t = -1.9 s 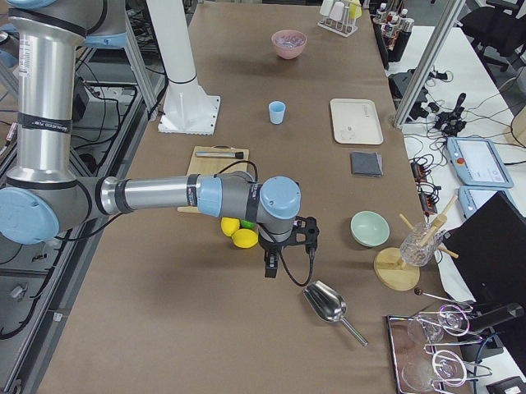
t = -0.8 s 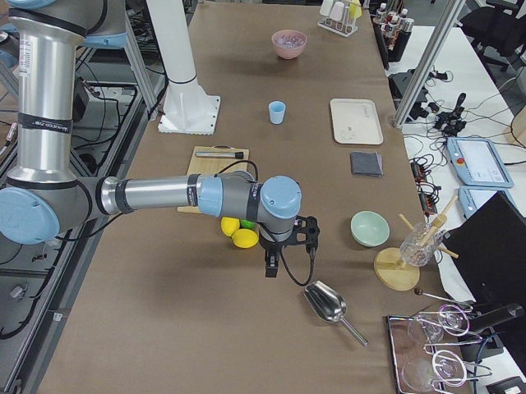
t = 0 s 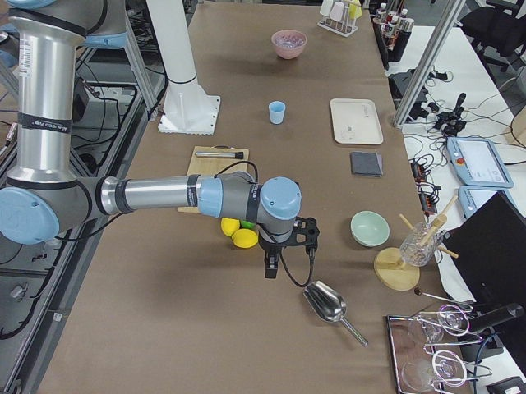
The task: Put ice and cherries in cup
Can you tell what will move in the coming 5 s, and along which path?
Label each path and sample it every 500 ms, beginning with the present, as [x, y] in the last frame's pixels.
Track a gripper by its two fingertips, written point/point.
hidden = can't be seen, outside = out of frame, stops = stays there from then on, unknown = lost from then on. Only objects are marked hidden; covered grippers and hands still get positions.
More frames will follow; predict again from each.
robot's left gripper: outside outside outside outside outside [302, 11]/[298, 17] [297, 30]/[291, 36] [296, 41]/[290, 46] [296, 45]/[291, 49] stops
robot's right gripper: [271, 243]/[270, 273] [270, 244]/[269, 274] [272, 243]/[271, 272] [277, 238]/[277, 267] [278, 236]/[278, 265] [278, 236]/[277, 265] [278, 236]/[277, 265] [278, 234]/[277, 264] [275, 234]/[273, 263] stops

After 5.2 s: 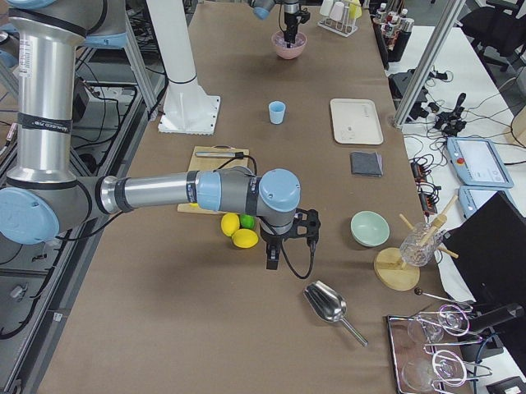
clear ice cube: [288, 45] [289, 43] [289, 41] [294, 35] [301, 36] [298, 56] [286, 75] [273, 94] [272, 100] hidden hidden
robot's left gripper: [294, 48]/[289, 52] [293, 50]/[291, 52] [292, 49]/[290, 50] [295, 37]/[293, 38] [306, 36]/[304, 37] [300, 64]/[299, 64] [286, 89]/[285, 89] [274, 100]/[273, 101] [274, 103]/[273, 105] [279, 95]/[276, 99] [290, 65]/[287, 71]

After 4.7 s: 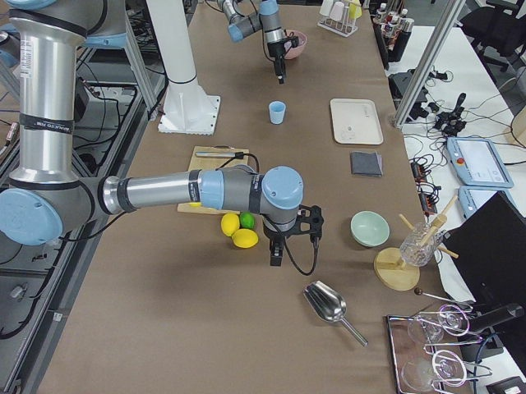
robot's left gripper: [285, 83]/[282, 88] [292, 51]/[288, 58] [291, 34]/[285, 41] [288, 29]/[286, 35] [289, 27]/[293, 32] [288, 27]/[296, 31] [283, 33]/[292, 36] [280, 37]/[289, 42] [282, 41]/[291, 46] stops
robot's right gripper: [277, 230]/[276, 260] [277, 230]/[276, 260] [277, 230]/[276, 259] [276, 231]/[274, 260] [276, 230]/[275, 260] [278, 227]/[278, 257] [280, 226]/[280, 255] [281, 224]/[282, 254] [282, 222]/[283, 251] stops

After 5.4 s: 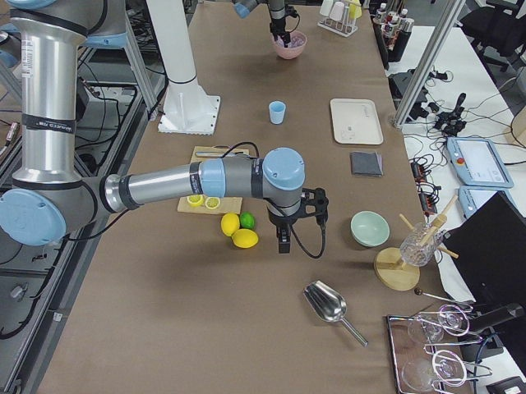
clear ice cube: [283, 45] [283, 45] [283, 45] [283, 45] [284, 43] [288, 36] [290, 50] [290, 72] [282, 88] [275, 102] hidden
robot's left gripper: [278, 45]/[287, 52] [276, 46]/[285, 53] [276, 48]/[284, 55] [278, 51]/[282, 54] [279, 49]/[283, 52] [285, 39]/[289, 43] [295, 41]/[298, 44] [291, 75]/[291, 78] [281, 96]/[280, 100] [278, 102]/[277, 106] [278, 99]/[276, 106]
robot's right gripper: [282, 219]/[284, 248] [283, 218]/[285, 247] [283, 218]/[284, 247] [282, 219]/[283, 248] [281, 219]/[283, 249] [280, 221]/[281, 250] [279, 223]/[279, 253] [277, 224]/[277, 254] [277, 225]/[276, 255] [276, 226]/[275, 256] [275, 229]/[274, 258]

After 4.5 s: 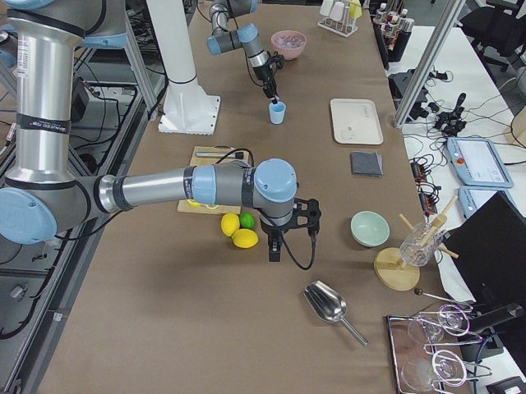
dark red cherries: hidden hidden hidden hidden hidden hidden [292, 185] [292, 185] [292, 185] [293, 180] [298, 168]
robot's left gripper: [278, 102]/[277, 106] [278, 100]/[276, 106] [282, 94]/[279, 102] [298, 78]/[297, 86] [320, 53]/[318, 60] [330, 37]/[329, 45] [335, 17]/[332, 28] [333, 12]/[330, 22] stops
robot's right gripper: [276, 226]/[275, 255] [275, 228]/[274, 258] [277, 227]/[276, 256] [292, 203]/[295, 230] [308, 170]/[312, 193] [308, 169]/[315, 190] [299, 167]/[304, 185] [295, 169]/[298, 186] [293, 173]/[296, 190] [292, 178]/[293, 187] [292, 181]/[292, 181]

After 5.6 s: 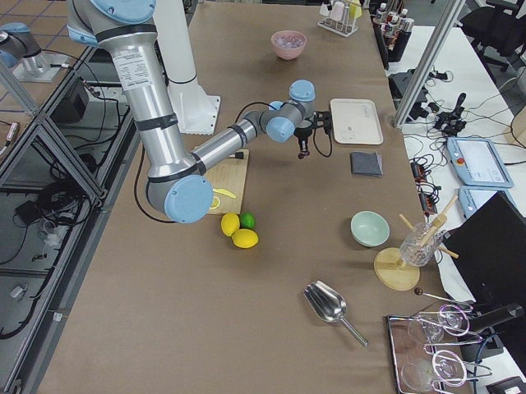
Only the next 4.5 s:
dark red cherries: [303, 154] [295, 121] [288, 99] [283, 99] hidden hidden hidden hidden hidden hidden
robot's left gripper: [335, 4]/[331, 14] outside/[328, 4] outside outside outside outside outside outside outside outside
robot's right gripper: [303, 152]/[303, 153] [299, 112]/[299, 112] [286, 94]/[286, 94] [282, 96]/[282, 96] [279, 102]/[280, 103] [276, 96]/[277, 106] [295, 100]/[297, 115] [317, 153]/[323, 172] [304, 192]/[308, 217] [280, 235]/[283, 264]

